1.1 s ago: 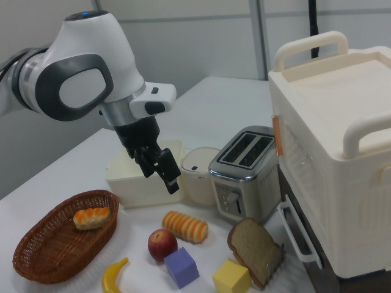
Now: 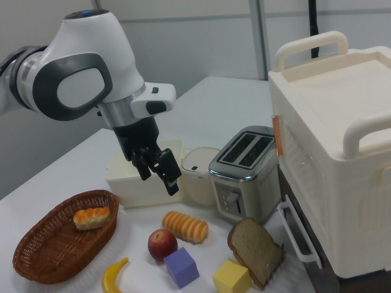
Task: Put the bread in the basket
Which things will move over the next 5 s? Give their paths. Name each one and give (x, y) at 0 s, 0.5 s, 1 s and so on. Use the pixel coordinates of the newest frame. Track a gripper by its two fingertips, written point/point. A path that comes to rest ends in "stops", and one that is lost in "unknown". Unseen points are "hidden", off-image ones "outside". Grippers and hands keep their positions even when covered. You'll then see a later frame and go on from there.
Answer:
gripper: (174, 192)/(149, 178) (166, 204)/(141, 190) (165, 204)/(149, 186) (164, 210)/(162, 187) (174, 212)/(178, 187) (177, 216)/(182, 192) (179, 220)/(184, 196) (182, 225)/(187, 202) (183, 228)/(187, 204) (183, 233)/(187, 210) (183, 237)/(187, 214)

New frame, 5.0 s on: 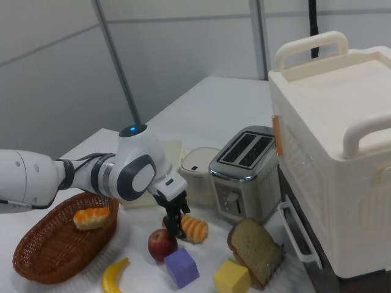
long striped bread roll: (185, 228) (185, 219) (185, 210) (176, 201) (135, 190) (87, 195) (77, 214) (81, 237) (82, 242) stops
gripper: (183, 237)/(187, 214) (187, 230)/(188, 222) (188, 226)/(189, 220) (185, 202)/(186, 195) (145, 190)/(143, 185) (92, 190)/(89, 186) (64, 211)/(61, 209) (70, 214)/(62, 208) (102, 194)/(93, 185) (169, 187)/(158, 175) (172, 187)/(153, 175)

